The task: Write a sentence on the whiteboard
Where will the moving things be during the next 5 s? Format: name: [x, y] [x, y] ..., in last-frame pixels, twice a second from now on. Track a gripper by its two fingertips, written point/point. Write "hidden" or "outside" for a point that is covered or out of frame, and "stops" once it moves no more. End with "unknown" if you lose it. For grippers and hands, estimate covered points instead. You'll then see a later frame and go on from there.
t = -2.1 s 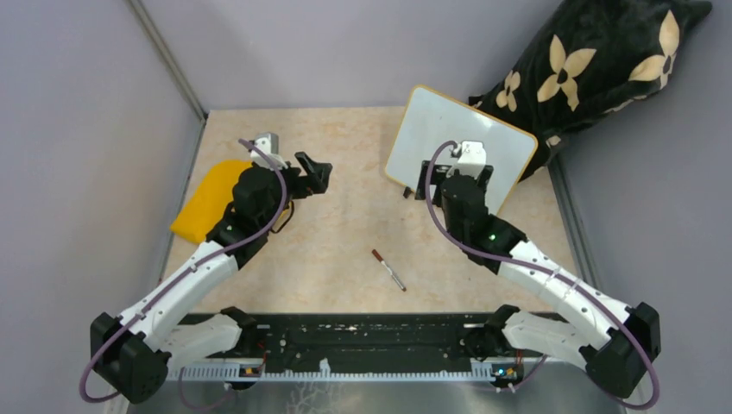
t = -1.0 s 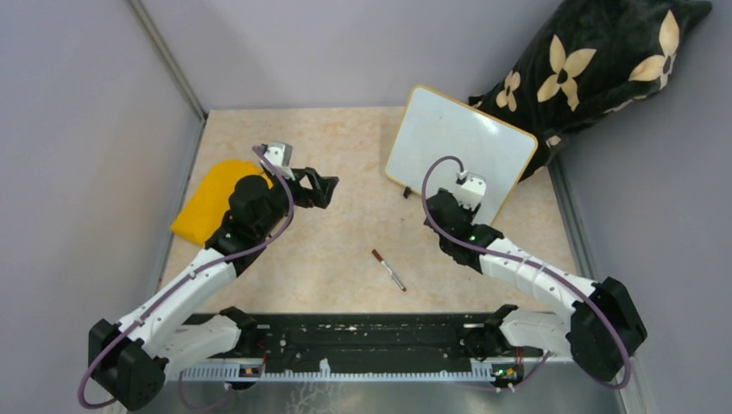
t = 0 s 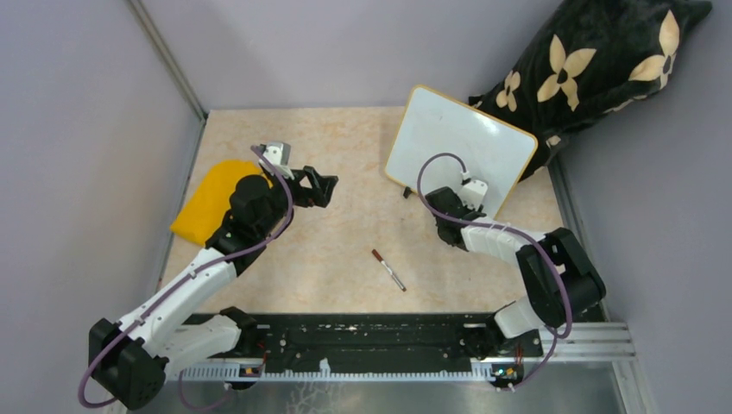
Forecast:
yellow-framed whiteboard: [459, 154] [459, 154] [459, 154] [444, 158] [418, 165] [382, 176] [380, 178] [375, 184] stops
robot's right gripper: [451, 219]/[464, 224] [453, 218]/[461, 221] [456, 219]/[459, 220] [441, 221]/[444, 222] [426, 227]/[430, 227] [411, 231]/[415, 230] [410, 232]/[414, 230] [409, 237]/[412, 236] [403, 242]/[419, 236] [396, 248]/[414, 240] [384, 270]/[399, 260]

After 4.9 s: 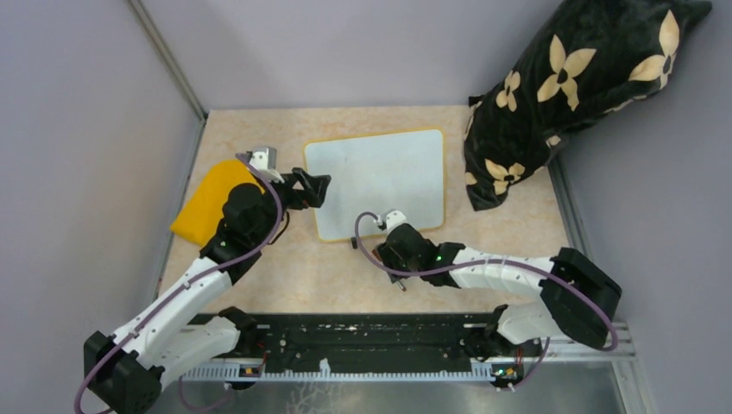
white marker pen: [390, 271] [390, 271] [390, 271] [393, 263] [388, 237] [386, 227] [382, 229] [379, 230] stops
red marker cap: [376, 254] hidden hidden [379, 242] [375, 215] [377, 203] [373, 203] [372, 204] [369, 203] stops
robot's left gripper: [300, 174]/[329, 176] [296, 173]/[325, 173] [296, 173]/[324, 173] [295, 171]/[324, 172] [330, 178]/[348, 190] [365, 195]/[367, 208] [378, 205]/[377, 213] [379, 209]/[379, 209] [376, 206]/[376, 206] [374, 206]/[374, 207] [370, 205]/[370, 205]
robot's right gripper: [386, 269]/[402, 259] [384, 273]/[395, 265] [385, 268]/[388, 265] [390, 261]/[391, 260] [389, 223]/[390, 222] [383, 220]/[384, 219] [379, 223]/[380, 222] [376, 224]/[377, 223] [361, 229]/[377, 217] [364, 222]/[370, 218] [364, 224]/[365, 223]

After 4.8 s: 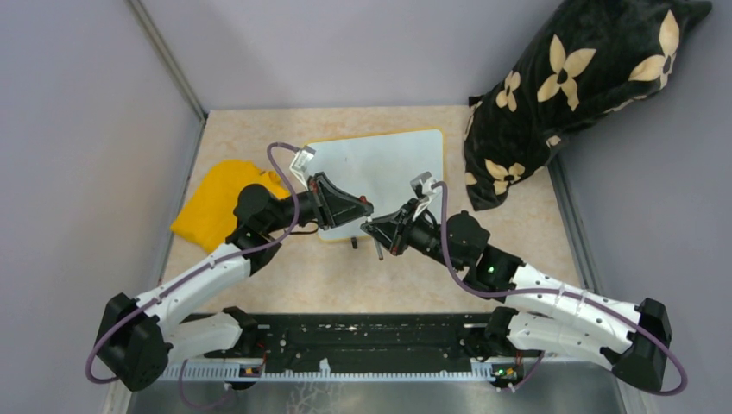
white marker pen: [373, 231] [375, 233] [378, 235] [389, 240] [406, 235] [420, 230] [427, 227] stops
red marker cap: [364, 202] [365, 207] [360, 202] [346, 187] [348, 222] [351, 259] [359, 284] [365, 282] stops
robot's left gripper: [372, 206]/[372, 206] [371, 206]/[371, 206] [370, 206]/[370, 207] [353, 181]/[353, 181] [345, 217]/[346, 217] [354, 267]/[354, 267] [361, 286]/[362, 286] [361, 282]/[365, 285] [361, 282]/[366, 285] [356, 277]/[367, 284] [349, 228]/[372, 238]
robot's right gripper: [364, 223]/[365, 222] [366, 226]/[367, 225] [368, 227]/[369, 226] [381, 232]/[382, 231] [413, 221]/[415, 221] [413, 222]/[415, 222] [424, 217]/[426, 217] [427, 216]/[429, 216] stops

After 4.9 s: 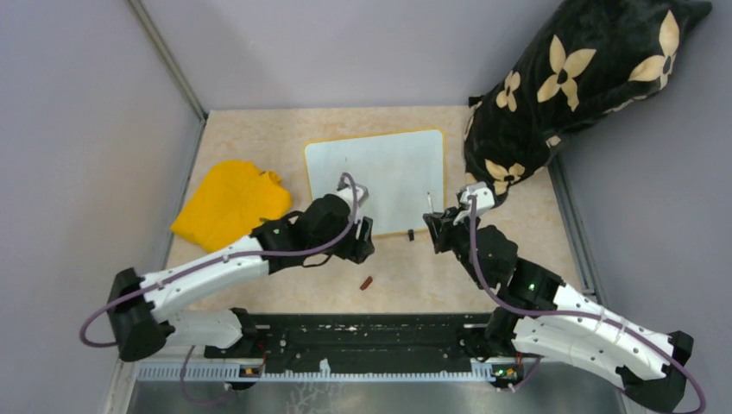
white marker pen: [433, 222] [401, 224] [392, 224] [383, 230] [377, 240] [376, 243] [376, 244] [370, 229] [358, 197] [346, 175] [337, 167]
robot's left gripper: [353, 239]/[373, 249] [339, 206]/[362, 224] [355, 204]/[368, 228] [363, 209]/[363, 234] [367, 213]/[366, 235] [367, 221]/[365, 229] [365, 226]/[365, 226] [357, 214]/[357, 214] [331, 175]/[331, 175] [320, 160]/[320, 160] [302, 153]/[302, 153]
robot's right gripper: [427, 213]/[429, 213] [394, 216]/[395, 214] [378, 218]/[379, 216] [374, 224]/[376, 222] [364, 236]/[364, 234] [363, 239]/[363, 237] [362, 240]/[362, 238] [356, 240]/[367, 220] [370, 208]/[382, 190] [361, 188]/[372, 171] [377, 190]/[387, 176]

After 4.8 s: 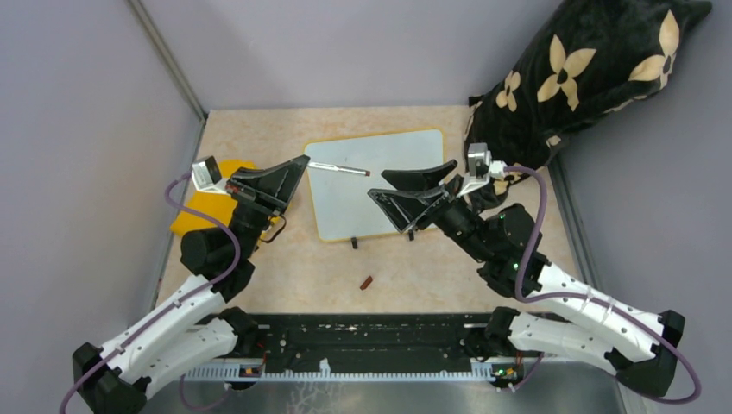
robot's right gripper: [371, 188]/[382, 171] [359, 195]/[369, 179] [348, 185]/[356, 167] [337, 167]/[342, 155] [335, 152]/[339, 146] [327, 157]/[330, 153] [328, 156]/[331, 152] [332, 154]/[336, 150] stops

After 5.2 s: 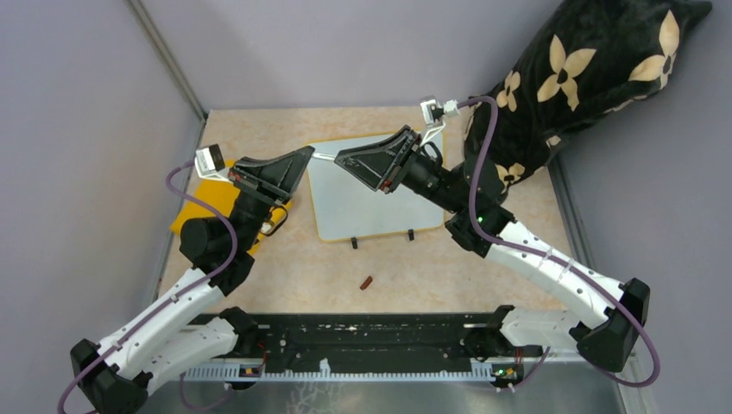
white marker pen: [342, 160] [342, 160] [343, 160] [343, 160] [343, 160] [345, 161] [360, 158] [375, 154] [395, 157] [409, 174] [405, 179]
robot's left gripper: [309, 146]/[309, 146] [309, 146]/[309, 146] [311, 146]/[311, 146] [310, 146]/[310, 146] [310, 146]/[310, 146] [310, 146]/[310, 146] [309, 146]/[309, 146] [304, 151]/[300, 158] [286, 175]/[314, 180] [288, 192]/[320, 200] [302, 189]/[333, 197]
robot's right gripper: [336, 156]/[338, 152] [336, 157]/[338, 154] [335, 159]/[336, 155] [336, 156]/[338, 153] [338, 154]/[340, 152] [338, 155]/[340, 153] [338, 155]/[339, 154] [351, 153]/[352, 152] [397, 153]/[401, 153] [405, 178]/[408, 177] [398, 175]/[401, 175]

